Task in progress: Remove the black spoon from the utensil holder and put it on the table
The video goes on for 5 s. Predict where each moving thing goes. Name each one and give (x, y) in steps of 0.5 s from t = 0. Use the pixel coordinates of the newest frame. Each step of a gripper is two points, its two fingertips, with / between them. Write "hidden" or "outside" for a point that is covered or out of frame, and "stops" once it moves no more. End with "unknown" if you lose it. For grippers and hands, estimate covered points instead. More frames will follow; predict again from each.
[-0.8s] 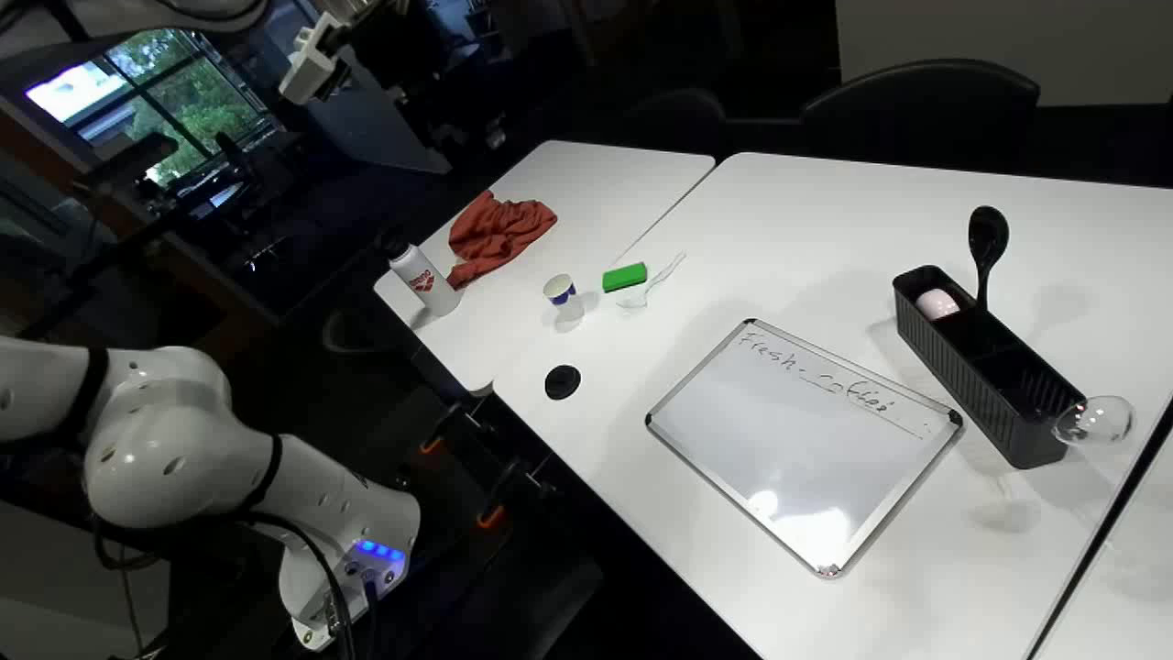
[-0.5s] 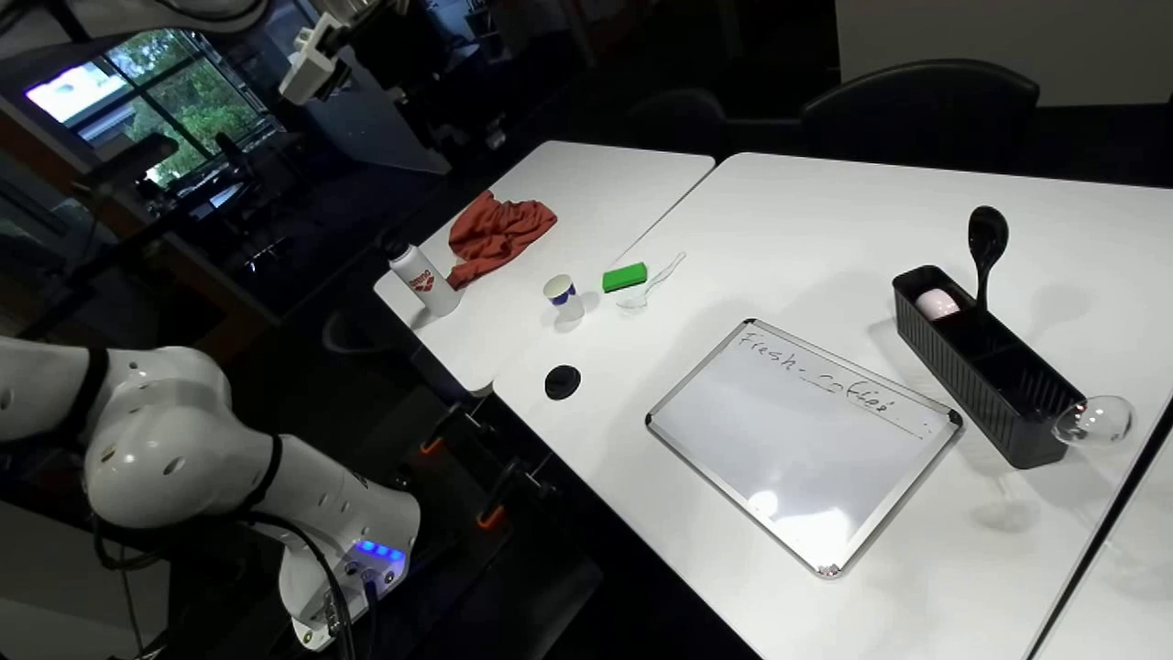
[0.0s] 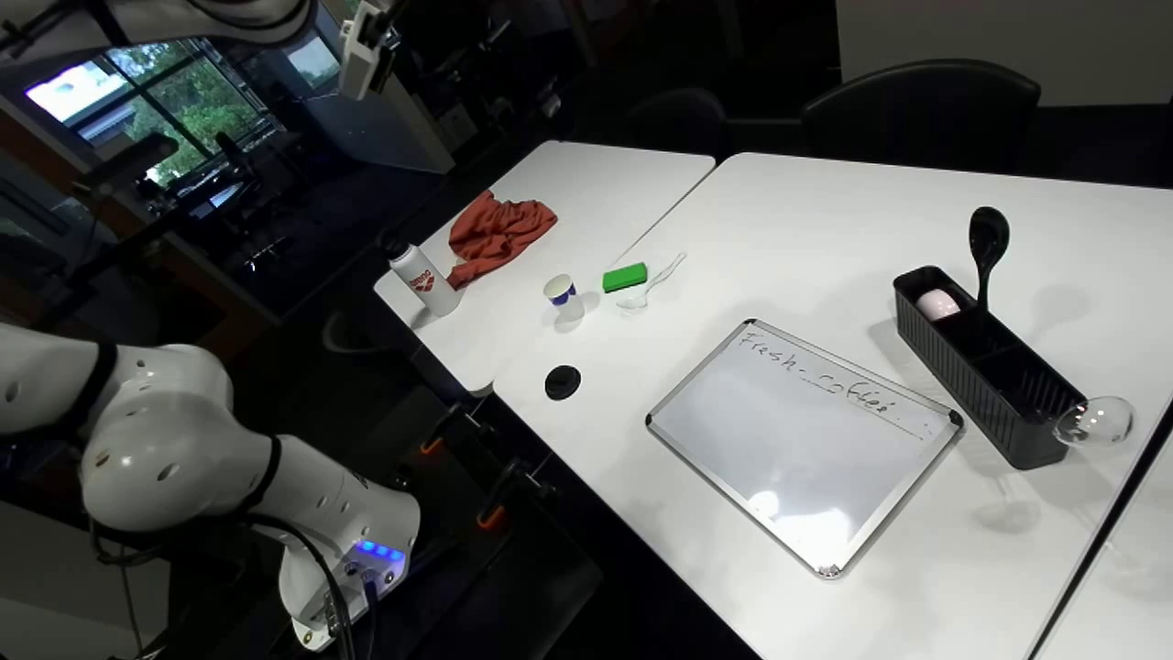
gripper: (574, 131)/(537, 143) (758, 134)/(712, 134) (839, 182)/(792, 174) (850, 193)/(803, 179) (896, 243)/(848, 224) (951, 270)/(901, 245) (977, 282)/(925, 257) (989, 285)/(935, 261) (1003, 292)/(948, 268) (1012, 299)/(970, 280) (1005, 293)/(995, 288)

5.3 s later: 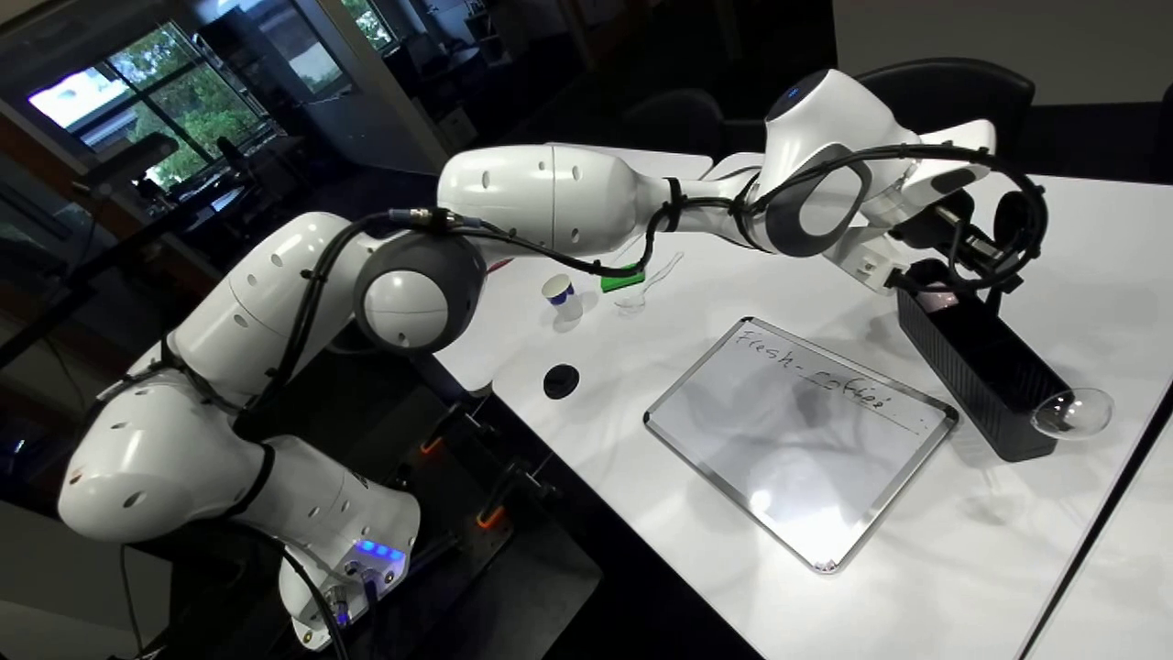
black spoon: (1003, 269) (1010, 234) (944, 149) (796, 114) (743, 170) (691, 225) (692, 253) (696, 279) (700, 304) (700, 314) (700, 315)
gripper: (1014, 284)/(1004, 280) (1039, 217)/(1027, 214) (966, 136)/(955, 134) (798, 112)/(790, 110) (692, 173)/(686, 170) (695, 228)/(690, 224) (710, 258)/(705, 255) (708, 282)/(703, 279) (706, 298)/(701, 294) (734, 286)/(713, 274) (765, 194)/(734, 185)

